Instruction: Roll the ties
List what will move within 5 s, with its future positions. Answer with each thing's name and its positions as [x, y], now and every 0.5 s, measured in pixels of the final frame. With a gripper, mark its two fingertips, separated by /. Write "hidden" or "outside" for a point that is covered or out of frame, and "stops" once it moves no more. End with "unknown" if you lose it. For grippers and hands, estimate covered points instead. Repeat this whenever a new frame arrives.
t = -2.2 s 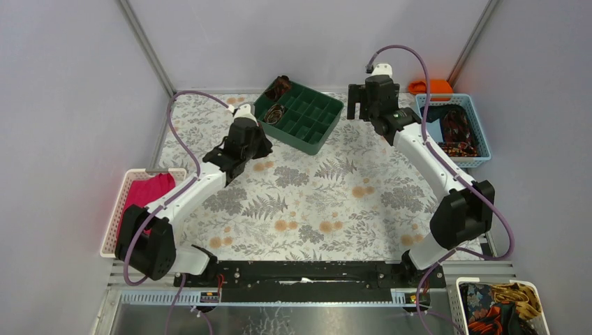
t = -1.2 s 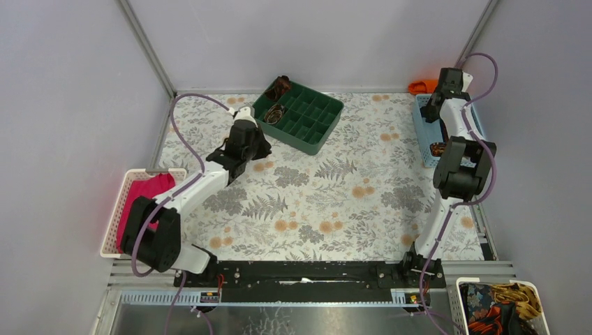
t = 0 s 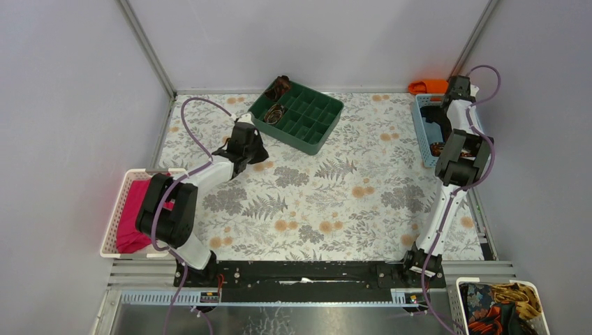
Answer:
dark red patterned tie: [458, 128] [458, 128] [446, 126] [436, 98] [405, 120] [367, 170] [368, 172] [364, 175] [356, 183] stops
robot's left gripper: [267, 151]/[267, 151] [268, 153]/[268, 153] [269, 152]/[269, 152] [282, 145]/[282, 145] [284, 143]/[284, 143] [321, 110]/[321, 110] [348, 215]/[348, 215] [346, 234]/[346, 234] [327, 197]/[327, 197] [312, 182]/[312, 182] [300, 175]/[300, 175]
robot's right gripper: [442, 125]/[455, 130] [445, 131]/[446, 132] [440, 119]/[440, 119] [422, 76]/[422, 76] [388, 92]/[388, 92] [389, 132]/[389, 132] [388, 103]/[388, 103] [355, 104]/[355, 104] [335, 106]/[341, 111] [342, 117]/[358, 121] [341, 145]/[357, 147]

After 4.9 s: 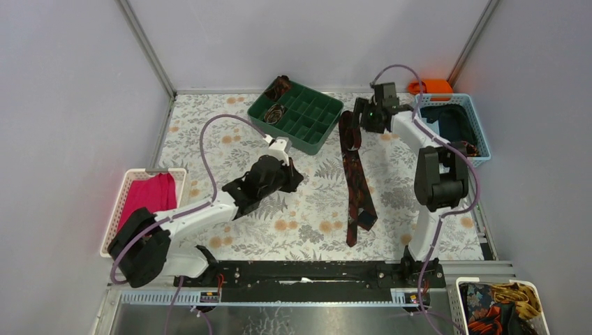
dark red patterned tie: [356, 183] [356, 183] [355, 185] [347, 197] [325, 229] [320, 240] [319, 239] [314, 232] [311, 206] [311, 183] [313, 178]
robot's left gripper: [304, 176]/[304, 176] [295, 180]/[295, 180] [292, 182]/[292, 182] [291, 185]/[291, 185] [289, 183]/[289, 183] [293, 177]/[293, 177] [290, 180]/[290, 180] [261, 196]/[261, 196] [248, 203]/[248, 203] stops
robot's right gripper: [349, 126]/[365, 129] [343, 166]/[364, 166] [347, 173]/[363, 173] [343, 187]/[344, 186] [311, 235]/[312, 235] [315, 242]/[316, 242] [312, 241]/[314, 241] [310, 232]/[311, 232] [334, 200]/[342, 194] [357, 188]/[370, 175] [358, 165]/[373, 161]

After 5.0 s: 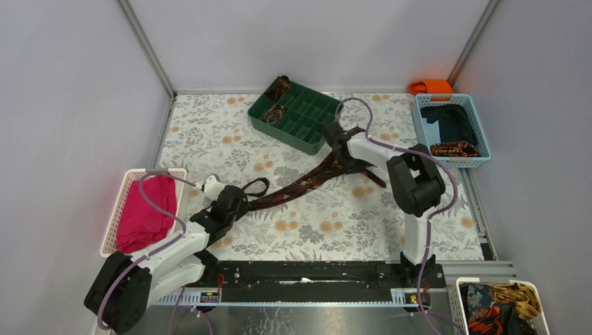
dark red patterned tie: [313, 179] [315, 176] [317, 174] [326, 174] stops
robot's right gripper: [360, 170]/[376, 165] [351, 143]/[358, 142] [360, 149]/[362, 148] [389, 151]/[391, 151] [369, 159]/[380, 160] [372, 167]/[385, 169] [374, 164]/[385, 166] [374, 160]/[386, 163] [376, 157]/[383, 159] [377, 157]/[379, 157] [379, 150]/[379, 150]

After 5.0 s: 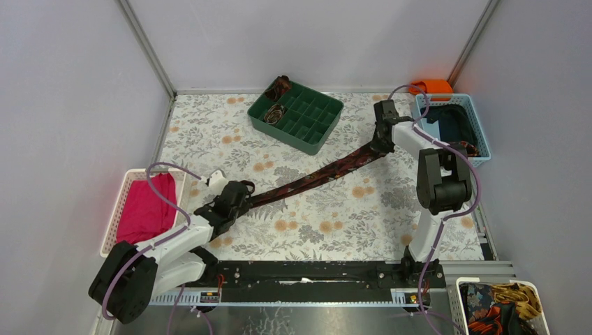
robot's left gripper: [247, 201]/[247, 201] [247, 201]/[247, 201] [247, 200]/[247, 200] [243, 186]/[243, 186] [238, 188]/[238, 188] [239, 188]/[239, 188] [239, 189]/[239, 189] [238, 187]/[238, 187] [219, 171]/[219, 171] [211, 178]/[212, 177] [210, 180]/[212, 178]
robot's right gripper: [379, 152]/[379, 152] [375, 141]/[376, 141] [370, 146]/[383, 149] [353, 150]/[361, 151] [356, 157]/[356, 157] [357, 160]/[357, 160] [371, 152]/[371, 152] [366, 147]/[371, 147] [284, 143]/[295, 139] [269, 168]/[284, 162] [270, 180]/[280, 175]

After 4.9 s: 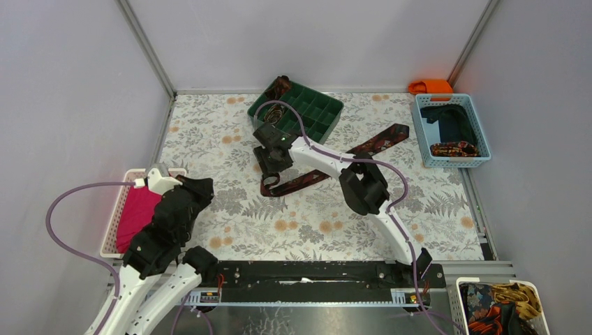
dark red patterned tie: [338, 165] [336, 165] [329, 169] [321, 174] [319, 175] stops
robot's left gripper: [210, 180]/[212, 178] [211, 182]/[213, 180] [201, 183]/[203, 182] [198, 185]/[200, 183] [197, 185]/[199, 184] [184, 182]/[186, 180] [168, 180]/[170, 178] [168, 181]/[170, 179] [171, 181]/[172, 179] stops
robot's right gripper: [267, 176]/[279, 170] [268, 178]/[275, 175] [241, 193]/[249, 187] [231, 208]/[241, 198] [234, 210]/[248, 195] [230, 210]/[244, 195] [220, 230]/[232, 215] [221, 247]/[232, 231] [232, 221]/[239, 213] [241, 203]/[241, 203] [244, 222]/[244, 222]

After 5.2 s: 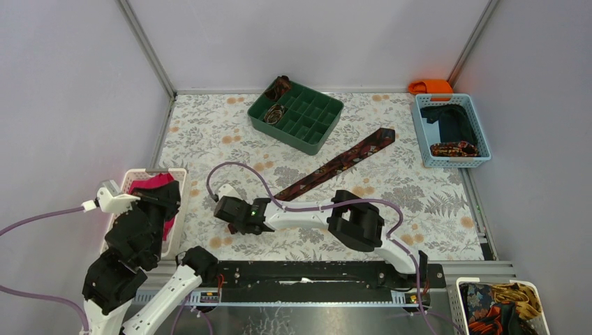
dark red patterned tie: [316, 178] [316, 178] [316, 178] [317, 177] [317, 177] [324, 173] [328, 171] stops
robot's left gripper: [175, 182]/[177, 180] [174, 180]/[176, 177] [176, 179]/[178, 177] [175, 180]/[178, 177] [177, 181]/[180, 178] [191, 174]/[191, 174] [222, 172]/[222, 172] [238, 179]/[238, 179] [242, 186]/[242, 186] [239, 182]/[239, 182] [250, 178]/[250, 178]
robot's right gripper: [244, 222]/[245, 222] [239, 219]/[247, 211] [226, 229]/[234, 220] [229, 232]/[237, 223] [233, 223]/[236, 219] [240, 221]/[241, 220] [254, 212]/[255, 212] [262, 204]/[262, 204] [263, 204]/[267, 203] [262, 202]/[269, 200] [267, 200]/[267, 200]

